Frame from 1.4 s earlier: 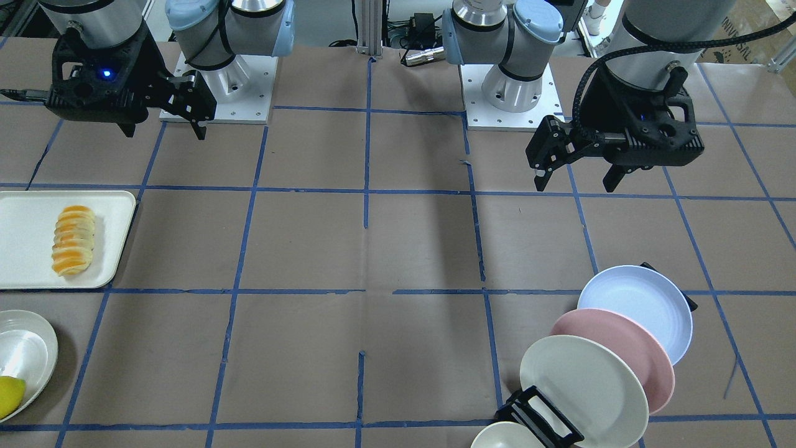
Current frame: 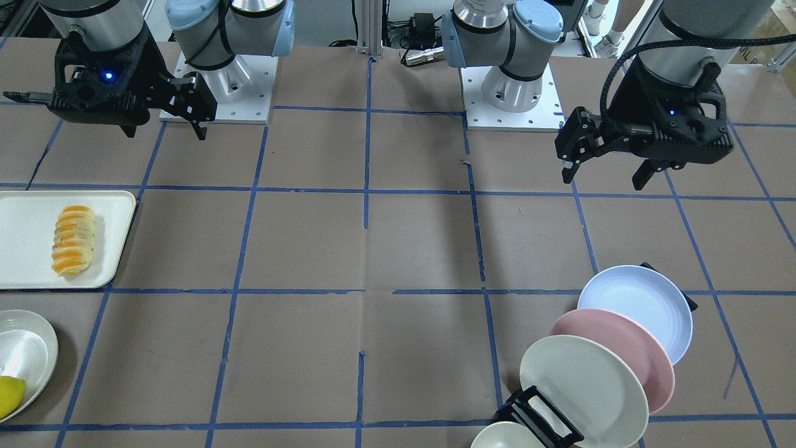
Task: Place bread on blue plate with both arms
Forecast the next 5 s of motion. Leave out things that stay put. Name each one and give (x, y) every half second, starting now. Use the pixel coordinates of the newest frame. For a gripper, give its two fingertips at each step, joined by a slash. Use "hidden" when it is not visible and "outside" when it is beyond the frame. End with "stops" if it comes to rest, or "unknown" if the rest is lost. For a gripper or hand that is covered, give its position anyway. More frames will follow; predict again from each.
robot's left gripper: (632, 186)/(568, 180) (677, 190)/(614, 186) (683, 186)/(621, 183) (680, 192)/(619, 188) (702, 209)/(643, 198) (713, 252)/(658, 233) (729, 288)/(681, 270) (735, 320)/(690, 302) (734, 354)/(693, 336) (719, 357)/(679, 339) (715, 355)/(676, 338)
robot's right gripper: (203, 137)/(139, 135) (203, 138)/(138, 135) (199, 140)/(134, 137) (199, 140)/(135, 137) (200, 140)/(135, 137) (201, 141)/(137, 138) (200, 144)/(137, 142) (143, 171)/(84, 171) (79, 182)/(28, 189) (80, 206)/(36, 210) (82, 226)/(40, 230)

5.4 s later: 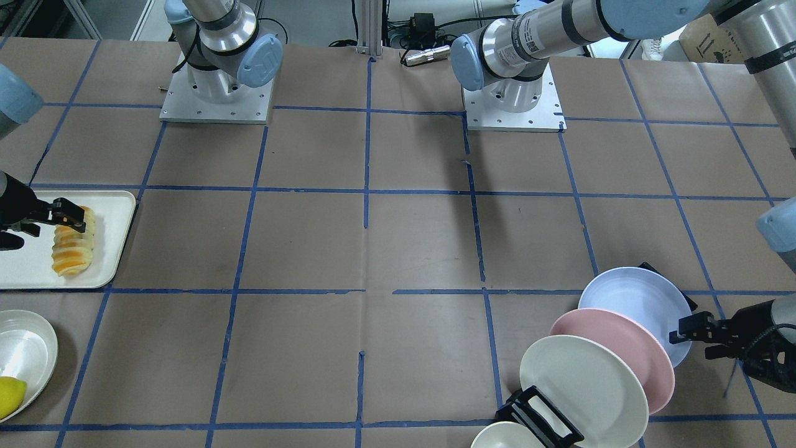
golden bread loaf: (73, 240) (73, 240) (73, 240) (71, 242) (72, 239) (76, 233) (100, 233) (171, 249) (222, 267) (270, 285) (310, 300)
blue plate: (636, 316) (644, 315) (652, 315) (660, 250) (595, 229) (477, 239) (377, 256) (320, 290) (314, 296) stops
robot's left gripper: (707, 354)/(670, 338) (685, 355)/(674, 350) (705, 339)/(703, 338) (723, 282)/(721, 281) (685, 219)/(683, 218) (540, 234)/(538, 234) (429, 243)/(426, 243) (363, 259)/(359, 260) (425, 270)/(381, 272) (590, 245)/(534, 245) (627, 180)/(571, 181)
robot's right gripper: (85, 229)/(42, 233) (93, 233)/(53, 237) (95, 239)/(59, 243) (82, 243)/(72, 244) (60, 233)/(52, 234) (42, 219)/(36, 220) (105, 225)/(99, 226) (177, 242)/(171, 243) (216, 254)/(210, 255) (280, 273)/(275, 273) (322, 294)/(317, 295)

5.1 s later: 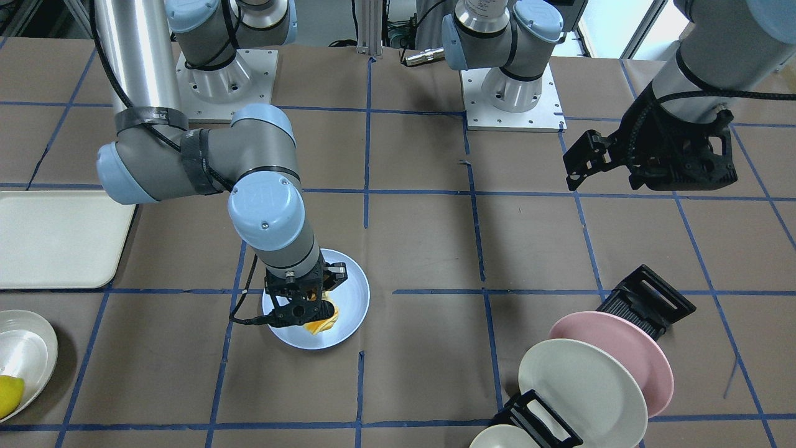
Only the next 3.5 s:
golden bread loaf: (320, 304) (326, 302) (330, 300) (332, 298) stops
robot's left gripper: (624, 173)/(568, 174) (614, 168)/(558, 166) (609, 165)/(553, 164) (601, 165)/(547, 164) (603, 168)/(549, 169) stops
robot's right gripper: (326, 295)/(321, 296) (325, 295)/(321, 296) (338, 287)/(297, 295) (318, 312)/(263, 320) (253, 305)/(189, 310) (209, 210)/(140, 216) (214, 171)/(147, 176) (217, 172)/(152, 177)

